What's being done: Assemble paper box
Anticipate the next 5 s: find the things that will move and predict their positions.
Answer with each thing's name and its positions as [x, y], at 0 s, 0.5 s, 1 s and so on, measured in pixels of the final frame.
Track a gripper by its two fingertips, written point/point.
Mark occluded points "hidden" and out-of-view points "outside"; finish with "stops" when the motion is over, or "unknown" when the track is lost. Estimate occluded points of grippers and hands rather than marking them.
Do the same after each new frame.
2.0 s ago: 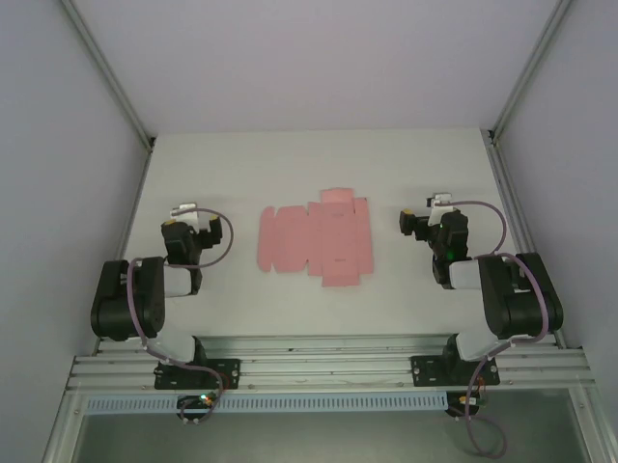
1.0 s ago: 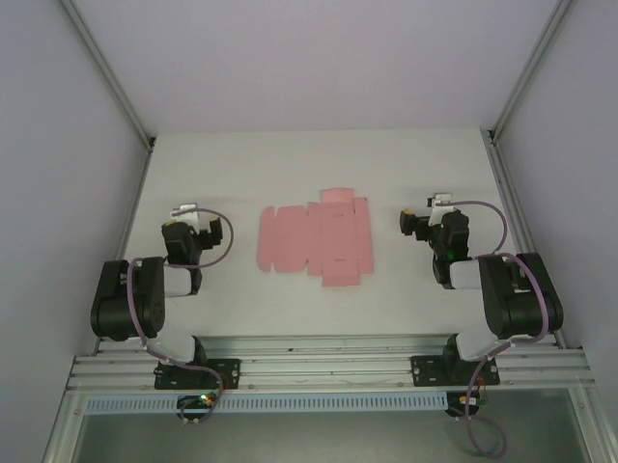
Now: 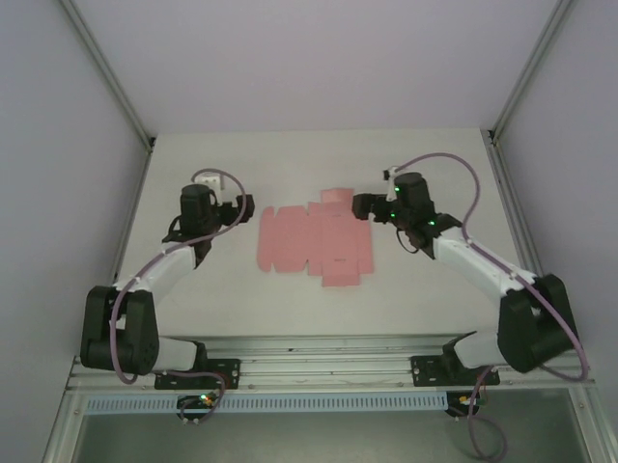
pink paper box: [318, 237] [318, 237] [318, 237] [320, 235] [322, 232] [326, 207] [328, 194] [330, 189] [331, 186] [332, 187] [331, 229]
robot's left gripper: [215, 197]/[247, 194] [243, 218]/[270, 214] [257, 230]/[281, 224] [270, 229]/[289, 222] [279, 226]/[282, 225] [283, 197]/[283, 197] [283, 187]/[283, 187] [281, 186]/[282, 186] [280, 184]/[280, 184] [257, 188]/[279, 192] [227, 209]/[258, 207]
robot's right gripper: [357, 197]/[389, 197] [330, 223]/[359, 226] [333, 224]/[361, 227] [334, 223]/[361, 225] [336, 223]/[363, 225] [360, 203]/[386, 206] [377, 203]/[391, 204] [378, 202]/[388, 201] [379, 198]/[381, 197] [382, 202]/[382, 202] [376, 221]/[376, 221]

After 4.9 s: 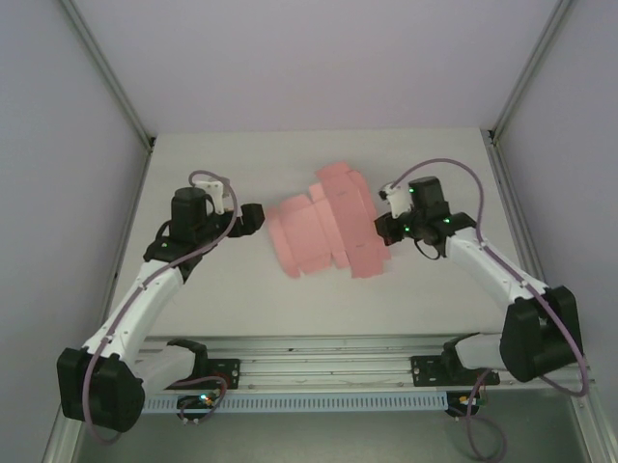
pink paper box: [329, 225] [338, 246] [332, 253] [327, 256] [324, 256] [321, 256] [319, 254] [317, 250] [316, 247] [318, 253] [320, 254]
robot's left gripper: [228, 208]/[259, 206] [232, 216]/[262, 212] [251, 206]/[279, 203] [270, 208]/[297, 208] [283, 206]/[312, 208] [284, 205]/[312, 207] [250, 224]/[278, 222] [253, 232]/[278, 227] [270, 226]/[294, 226] [280, 225]/[307, 228] [271, 224]/[299, 228]
robot's right gripper: [375, 221]/[375, 221] [371, 210]/[371, 210] [348, 214]/[348, 214] [343, 213]/[343, 213] [344, 214]/[344, 214] [347, 217]/[347, 217] [353, 213]/[353, 213] [353, 213]/[353, 213] [352, 216]/[352, 216] stops

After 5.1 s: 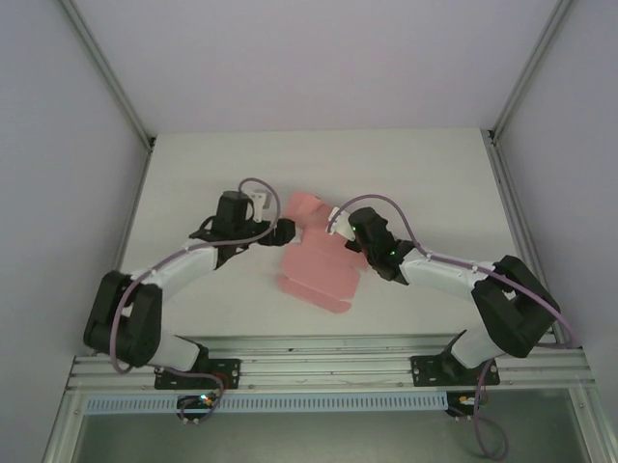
robot's left gripper: [264, 220]/[293, 223] [227, 222]/[257, 217] [223, 230]/[252, 222] [241, 219]/[267, 212] [269, 231]/[295, 231] [265, 231]/[292, 233] [280, 232]/[300, 237] [293, 230]/[310, 237] [300, 228]/[309, 233] [304, 226]/[305, 227] [306, 225]/[306, 226]
robot's right gripper: [354, 215]/[354, 215] [339, 208]/[339, 208] [335, 217]/[335, 217] [335, 222]/[335, 222] [336, 222]/[336, 222] [336, 222]/[336, 222] [336, 222]/[336, 222] [338, 222]/[338, 222] [337, 224]/[337, 224] [335, 234]/[343, 223] [349, 229]/[372, 213]

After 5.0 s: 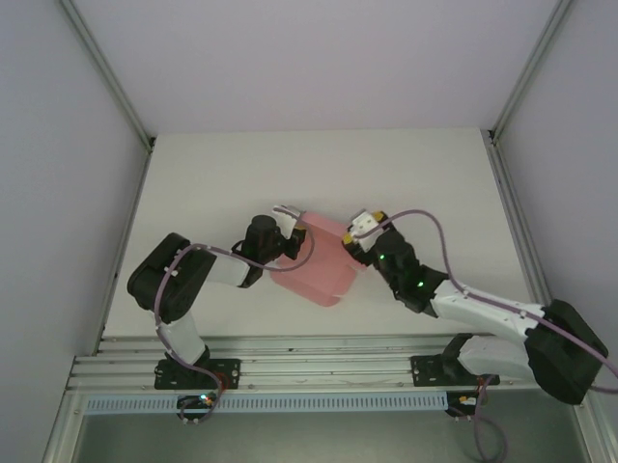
pink paper box: [320, 258] [323, 260] [325, 261] [325, 260] [325, 260] [320, 254] [313, 246] [311, 243] stops
robot's left gripper: [306, 225]/[306, 226] [312, 229]/[313, 229] [312, 228]/[313, 229] [310, 228]/[315, 231] [307, 224]/[313, 228] [311, 222]/[312, 222] [288, 210]/[289, 210] [289, 214]/[291, 214] [292, 213]/[294, 213] [286, 209]/[287, 210] [287, 211]/[288, 211]
robot's right gripper: [348, 230]/[371, 214] [323, 201]/[351, 188] [319, 217]/[340, 209] [317, 218]/[336, 211] [317, 218]/[336, 211] [319, 215]/[340, 209] [352, 207]/[386, 200] [352, 222]/[384, 213] [347, 218]/[380, 212] [366, 234]/[400, 231] [359, 227]/[393, 224]

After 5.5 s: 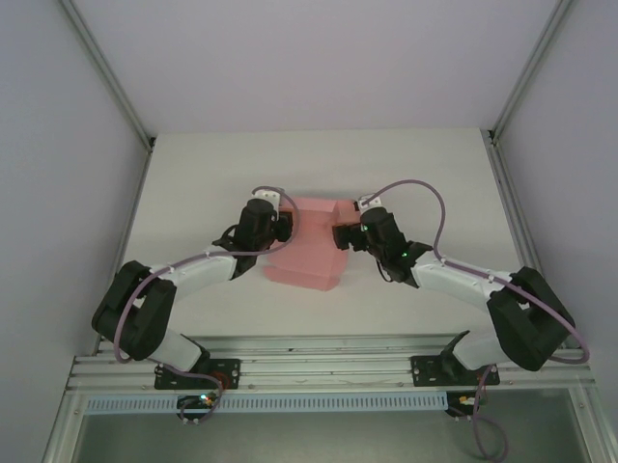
robot's right gripper: [338, 224]/[371, 216] [349, 223]/[383, 214] [391, 210]/[425, 210] [347, 214]/[375, 207] [332, 217]/[361, 207] [345, 223]/[372, 208] [328, 221]/[349, 204] [316, 223]/[334, 209] [328, 205]/[334, 202] [338, 191]/[340, 190] [332, 199]/[348, 194]

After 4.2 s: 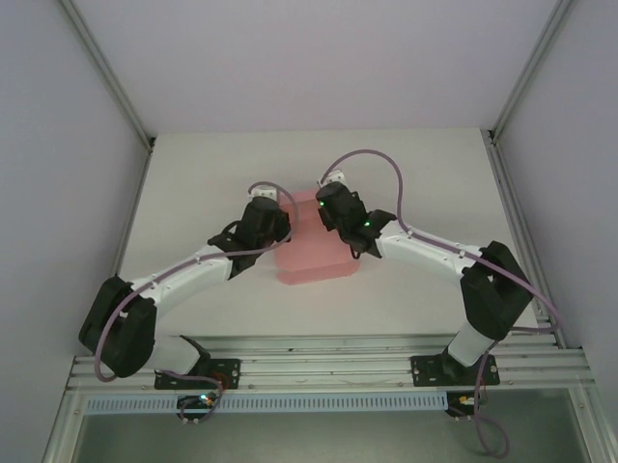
pink paper box: [314, 238] [313, 236] [312, 233] [297, 238] [284, 254] [299, 250] [311, 246] [311, 246] [311, 246] [308, 237] [307, 228]
robot's left gripper: [281, 213]/[283, 213] [281, 210]/[282, 210] [279, 211]/[280, 210] [282, 203]/[283, 203] [303, 220]/[304, 221] [317, 216]/[317, 236] [325, 193]/[327, 228] [271, 141]/[302, 166] [209, 219]/[244, 220] stops
robot's right gripper: [335, 198]/[337, 197] [336, 189]/[339, 188] [319, 211]/[348, 197] [366, 199]/[402, 197] [388, 230]/[424, 231] [391, 235]/[427, 236] [388, 236]/[423, 235] [340, 222]/[364, 206] [307, 228]/[318, 214] [317, 227]/[321, 223] [334, 235]/[335, 234]

